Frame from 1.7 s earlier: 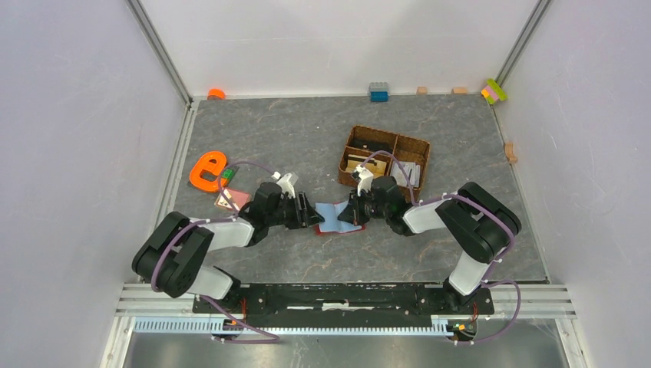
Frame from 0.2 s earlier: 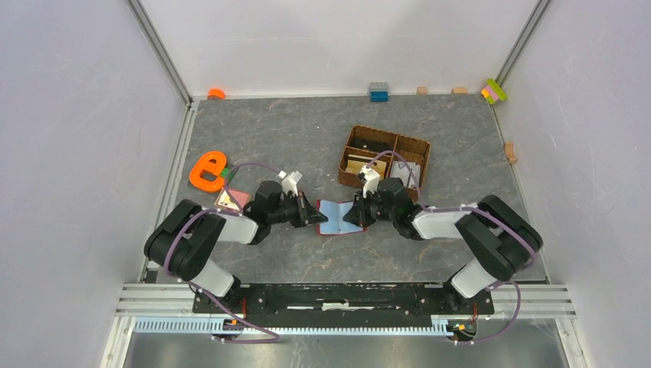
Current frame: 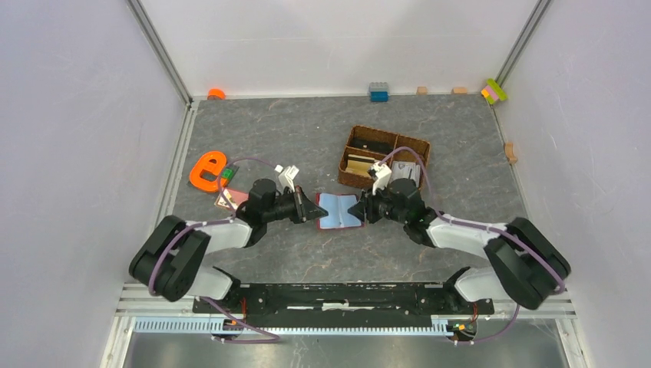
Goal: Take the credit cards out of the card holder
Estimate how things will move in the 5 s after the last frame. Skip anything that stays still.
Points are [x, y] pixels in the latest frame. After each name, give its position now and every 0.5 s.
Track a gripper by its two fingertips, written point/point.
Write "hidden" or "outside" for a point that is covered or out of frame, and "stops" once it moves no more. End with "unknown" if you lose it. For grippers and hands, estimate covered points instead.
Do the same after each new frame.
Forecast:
red card holder: [340, 210] [350, 194] [358, 189] [363, 196] [363, 193] [359, 192] [355, 195] [353, 197] [352, 199] [350, 206] [344, 208]
robot's left gripper: [327, 213]/[327, 213] [337, 209]/[337, 209] [348, 196]/[348, 196] [348, 200]/[348, 200] [345, 197]/[345, 197] [343, 197]/[343, 197] [347, 201]/[347, 201] [350, 206]/[350, 206] [350, 196]/[350, 196] [348, 211]/[353, 212] [323, 202]/[341, 201]
robot's right gripper: [349, 209]/[353, 207] [365, 207]/[385, 198] [373, 196]/[393, 187] [378, 193]/[395, 183] [377, 203]/[379, 197] [375, 204]/[376, 201] [368, 207]/[368, 207] [361, 210]/[361, 210] [363, 201]/[363, 201] [359, 215]/[360, 214] [342, 224]/[352, 217]

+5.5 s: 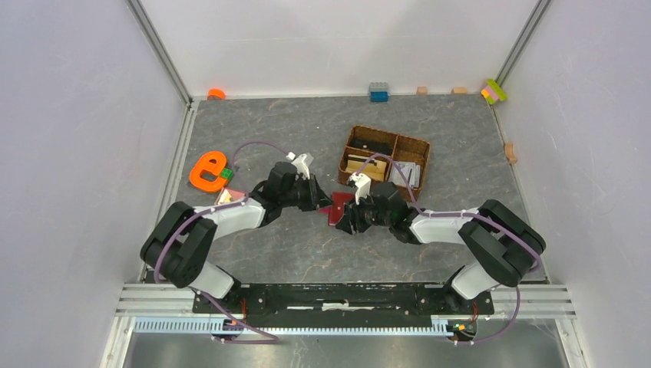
robot's left gripper: [332, 203]/[333, 203] [339, 209]/[339, 209] [338, 209]/[338, 209] [338, 209]/[338, 209] [336, 204]/[336, 204] [306, 185]/[324, 186] [289, 183]/[312, 187] [285, 181]/[309, 185] [284, 181]/[307, 184] [265, 170]/[292, 169] [243, 187]/[270, 190]
robot's right gripper: [337, 225]/[343, 219] [344, 211]/[344, 211] [349, 209]/[349, 209] [352, 197]/[352, 197] [364, 187]/[364, 187] [400, 182]/[431, 180] [433, 178]/[464, 180] [443, 182]/[473, 185] stops

